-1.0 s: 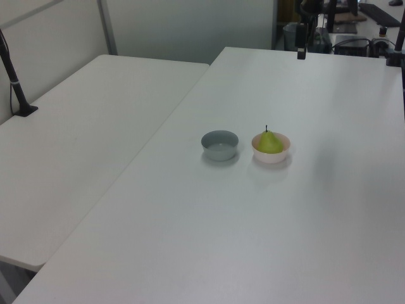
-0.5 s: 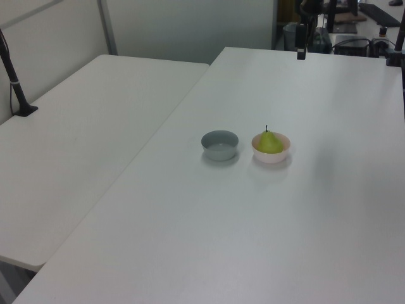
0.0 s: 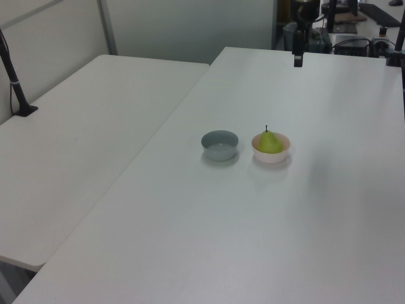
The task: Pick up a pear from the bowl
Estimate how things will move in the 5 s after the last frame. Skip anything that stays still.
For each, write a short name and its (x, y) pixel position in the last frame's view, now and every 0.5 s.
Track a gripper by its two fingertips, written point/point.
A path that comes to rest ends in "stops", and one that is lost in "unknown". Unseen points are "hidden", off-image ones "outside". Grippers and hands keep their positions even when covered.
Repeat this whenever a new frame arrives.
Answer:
green pear: (270, 144) (270, 144) (270, 144) (270, 144) (270, 144) (269, 145) (267, 141) (266, 116) (274, 92) (279, 91) (278, 107)
gripper: (304, 52)/(298, 66) (288, 75)/(285, 90) (278, 109)/(276, 125) (275, 127)/(273, 144) (271, 136)/(270, 151) (270, 140)/(268, 155) (268, 140)/(267, 154) (268, 112)/(266, 125) (276, 88)/(272, 100) (283, 87)/(277, 98) (282, 109)/(277, 120)

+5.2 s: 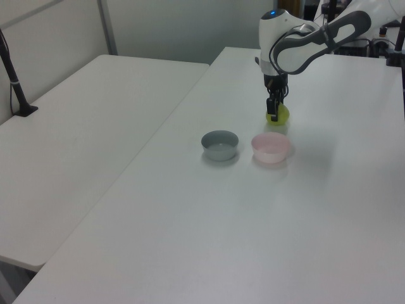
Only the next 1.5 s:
gripper: (280, 110)/(275, 121) (279, 98)/(272, 112) (283, 71)/(276, 85) (302, 43)/(295, 57)

